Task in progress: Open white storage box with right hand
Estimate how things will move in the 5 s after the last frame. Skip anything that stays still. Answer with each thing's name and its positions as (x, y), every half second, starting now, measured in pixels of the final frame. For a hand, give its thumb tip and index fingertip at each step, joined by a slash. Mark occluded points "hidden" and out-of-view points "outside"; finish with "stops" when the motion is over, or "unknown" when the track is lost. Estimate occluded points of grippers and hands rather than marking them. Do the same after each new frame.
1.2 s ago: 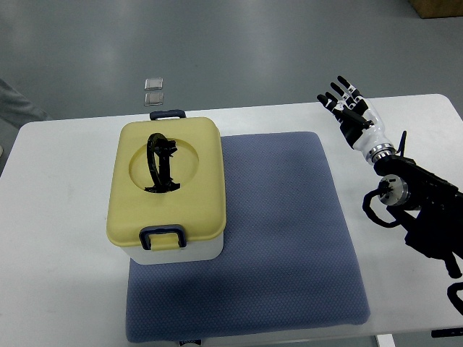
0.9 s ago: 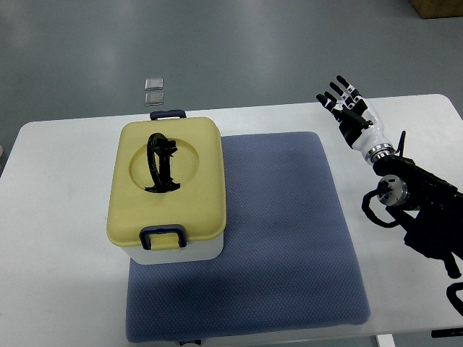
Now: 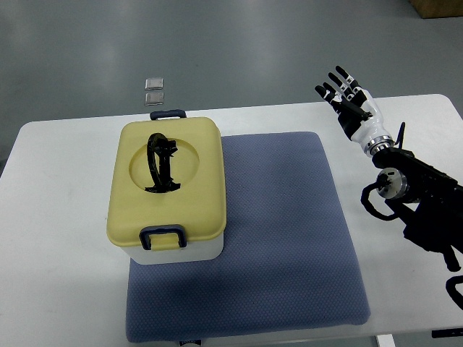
yellow lid with black handle: (166, 179) (166, 179) (166, 179) (166, 179) (167, 180) (167, 181) (169, 182) (170, 179) (175, 148) (239, 107) (281, 124)
white and black robot hand: (323, 96)/(337, 67) (293, 75)/(298, 29) (247, 78)/(221, 20) (207, 123)/(144, 80) (189, 155)/(125, 135) (181, 163)/(137, 156) (174, 167)/(148, 172) (174, 156)/(156, 163) (186, 119)/(168, 124) (253, 80)/(235, 79) (297, 101)/(280, 99)

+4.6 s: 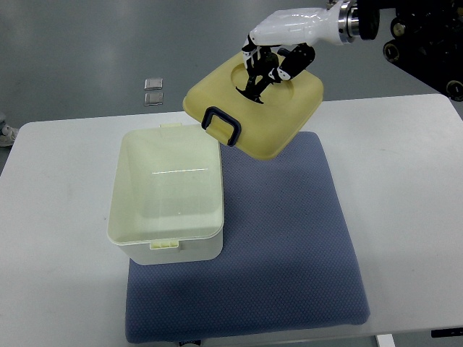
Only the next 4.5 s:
yellow lid with black handle: (254, 103) (287, 129) (303, 154) (292, 174) (285, 188) (284, 196) stops
white and black robot hand: (270, 77)/(252, 75) (303, 107)/(286, 105) (319, 134)/(303, 132) (307, 154)/(291, 153) (297, 170)/(282, 171) (296, 186)/(269, 175) (299, 184)/(254, 145) (298, 114)/(277, 53) (332, 66)/(344, 18) (345, 76)/(361, 43)

